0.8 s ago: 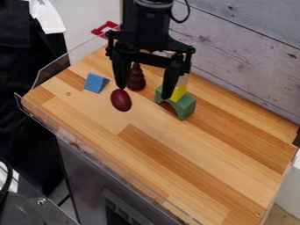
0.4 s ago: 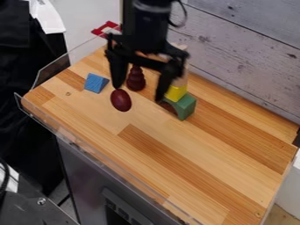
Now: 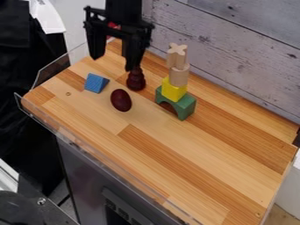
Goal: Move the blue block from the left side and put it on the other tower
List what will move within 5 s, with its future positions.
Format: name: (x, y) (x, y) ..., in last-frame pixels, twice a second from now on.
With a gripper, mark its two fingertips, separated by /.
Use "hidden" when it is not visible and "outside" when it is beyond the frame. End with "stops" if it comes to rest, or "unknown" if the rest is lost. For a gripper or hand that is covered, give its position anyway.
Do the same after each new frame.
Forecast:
blue triangular block: (96, 83) (96, 83) (96, 83) (96, 83) (96, 83) (96, 83) (98, 83) (115, 64) (140, 33) (164, 12) (180, 31)
black robot gripper: (96, 59)/(129, 70) (85, 51)/(113, 61) (70, 54)/(96, 63) (74, 65)/(99, 74) (78, 76)/(102, 84) (80, 81)/(104, 88) (85, 82)/(106, 88) (103, 63)/(124, 70) (126, 32)/(148, 40) (150, 11)/(173, 20) (166, 29)/(190, 39)

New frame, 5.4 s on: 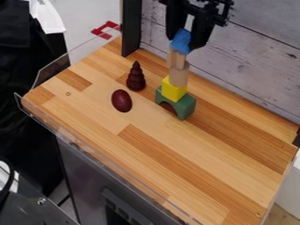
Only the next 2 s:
black robot gripper: (171, 40)/(193, 50) (170, 40)/(192, 50) (166, 39)/(190, 49) (162, 31)/(190, 42) (159, 15)/(192, 29)

